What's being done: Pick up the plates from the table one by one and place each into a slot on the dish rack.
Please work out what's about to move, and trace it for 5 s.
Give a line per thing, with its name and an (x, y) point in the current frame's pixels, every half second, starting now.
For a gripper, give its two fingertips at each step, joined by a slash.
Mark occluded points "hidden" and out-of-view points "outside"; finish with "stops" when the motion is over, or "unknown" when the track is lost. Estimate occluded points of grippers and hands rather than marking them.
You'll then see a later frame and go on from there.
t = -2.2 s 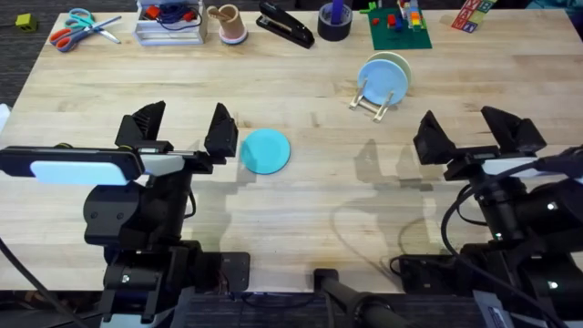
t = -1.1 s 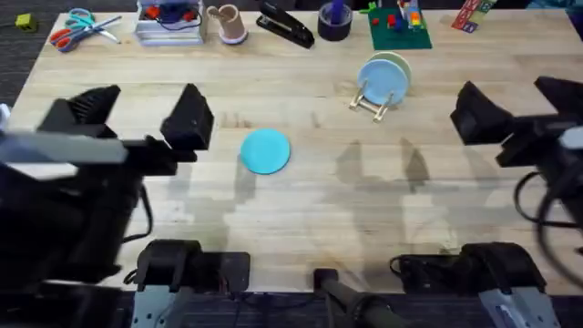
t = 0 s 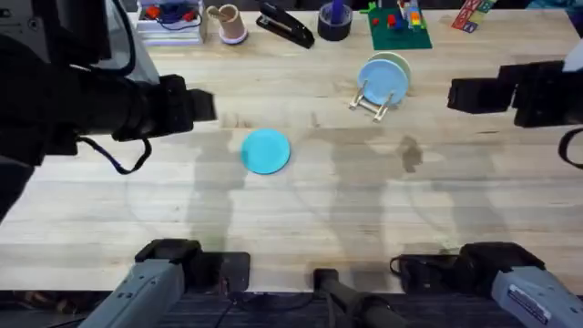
robot's left gripper: (187, 115)/(203, 112) (215, 121)/(215, 121) (237, 133)/(237, 133) (246, 137)/(246, 137) (250, 149)/(250, 149) (249, 142)/(249, 142) stops
robot's right gripper: (458, 92)/(519, 89) (457, 98)/(517, 95) (457, 99)/(517, 96) (457, 99)/(517, 96) (457, 99)/(517, 96) (457, 99)/(517, 96) (457, 99)/(517, 98) (427, 99)/(470, 117) (383, 107)/(426, 130) (325, 115)/(365, 140) (292, 117)/(323, 145)

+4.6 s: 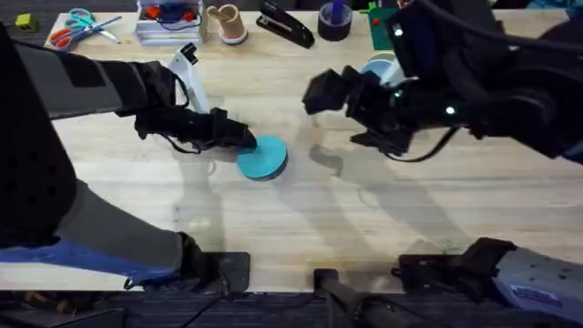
teal plate: (261, 157) (261, 157) (261, 157) (261, 157) (261, 156) (260, 154) (266, 151) (288, 131) (333, 82) (396, 46) (436, 25)
robot's left gripper: (253, 142)/(253, 142) (253, 142)/(253, 142) (253, 142)/(253, 142) (253, 142)/(253, 142) (253, 142)/(253, 142) (253, 141)/(253, 141) (248, 143)/(248, 143) (233, 113)/(233, 113) (229, 108)/(229, 108) (254, 86)/(254, 86) (243, 78)/(263, 87)
robot's right gripper: (315, 111)/(355, 136) (291, 124)/(322, 151) (268, 141)/(298, 164) (258, 149)/(284, 168) (266, 158)/(275, 164) (267, 157)/(268, 158) (268, 155)/(269, 155) (292, 139)/(292, 139) (343, 85)/(343, 85) (424, 32)/(424, 32) (452, 24)/(452, 24)

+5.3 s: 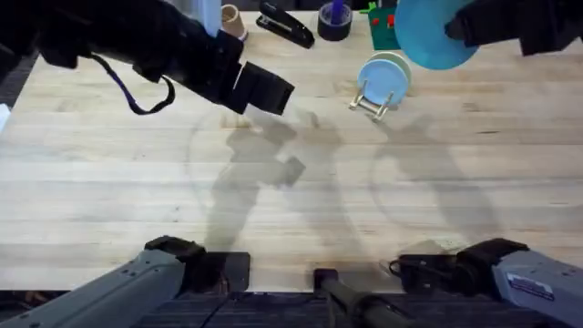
teal plate: (439, 26) (440, 14) (437, 8) (424, 24) (410, 42) (397, 58) (389, 68) (387, 71) (384, 77) (381, 83) (378, 88)
robot's right gripper: (454, 24)/(454, 24) (454, 12)/(455, 12) outside (437, 25)/(437, 25) (415, 48)/(415, 48) (405, 54)/(405, 54) (397, 63)/(397, 63) (394, 68)/(394, 68) (393, 70)/(393, 70) (392, 72)/(392, 72) (389, 75)/(394, 69)

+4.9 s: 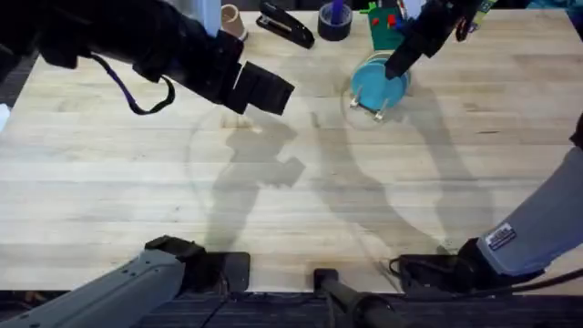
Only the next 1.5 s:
robot's right gripper: (390, 75)/(394, 70) (389, 75)/(394, 69) (398, 60)/(411, 45) (416, 41)/(459, 4)

